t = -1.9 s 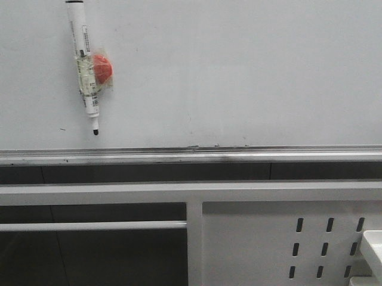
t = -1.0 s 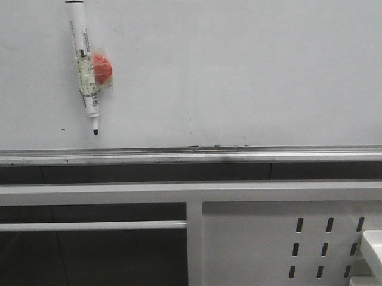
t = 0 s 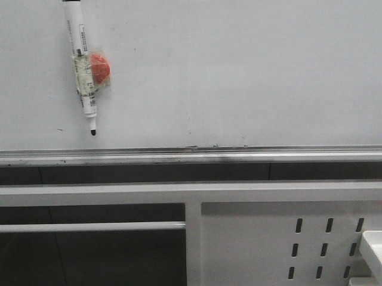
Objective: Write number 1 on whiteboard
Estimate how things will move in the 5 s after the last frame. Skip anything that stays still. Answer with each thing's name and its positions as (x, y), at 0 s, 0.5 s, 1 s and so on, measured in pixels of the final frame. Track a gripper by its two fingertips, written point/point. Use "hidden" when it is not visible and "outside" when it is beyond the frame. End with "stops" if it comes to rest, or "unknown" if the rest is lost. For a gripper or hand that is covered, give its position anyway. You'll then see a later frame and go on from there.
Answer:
white marker with taped red magnet: (87, 67) (87, 67) (87, 67) (87, 67) (87, 67) (93, 67) (108, 67) (124, 67) (199, 120) (210, 108) (215, 101)
left gripper: outside outside outside (19, 39)/(0, 60) (70, 72)/(50, 92) (113, 102)/(94, 128) (129, 116)/(107, 156) (144, 129)/(121, 185) (167, 186)/(154, 155) (174, 165)/(165, 136) (182, 158)/(172, 128)
right gripper: outside outside outside outside outside outside outside outside (343, 97)/(349, 54) (242, 94)/(250, 76) (218, 96)/(227, 83)

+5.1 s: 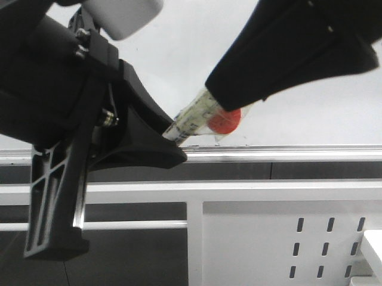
white marker with taped red magnet: (215, 99) (214, 99) (222, 51) (267, 17) (278, 10) (257, 8) (254, 3) (251, 5) (247, 4) (230, 34) (210, 71)
left gripper: (183, 157)/(173, 127) (182, 157)/(171, 126) (137, 72)/(124, 54) (82, 1)/(69, 0) outside outside outside outside outside outside outside
right gripper: (217, 97)/(227, 83) (218, 91)/(228, 80) (228, 43)/(236, 33) (286, 8)/(289, 1) (301, 2)/(301, 0) (269, 4)/(273, 0) (268, 1)/(271, 0) (259, 0)/(264, 0) (253, 0)/(259, 0) (235, 30)/(242, 27) (212, 67)/(221, 60)

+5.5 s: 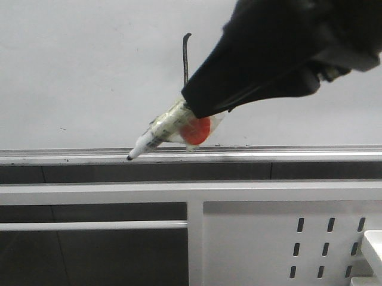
white marker with taped red magnet: (189, 108) (174, 79) (159, 50) (135, 24) (79, 9) (58, 39) (64, 51) (76, 51) stops
left gripper: outside outside outside (131, 84)/(109, 56) (91, 60)/(75, 54) (79, 81)/(67, 87) (88, 89)/(75, 95) (100, 89)/(85, 94) (103, 88)/(85, 98) (96, 88)/(54, 121) (72, 97)/(22, 133)
right gripper: (190, 105)/(201, 93) (177, 71)/(188, 60) (164, 38)/(175, 27) (154, 11)/(164, 0) outside outside outside outside outside outside outside

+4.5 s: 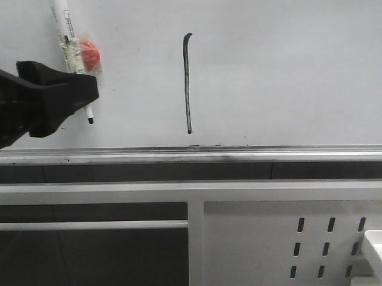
left gripper: (96, 88)/(54, 121) (72, 97)/(22, 133) (83, 117)/(24, 168) (68, 26)/(16, 36) outside outside outside outside outside outside outside

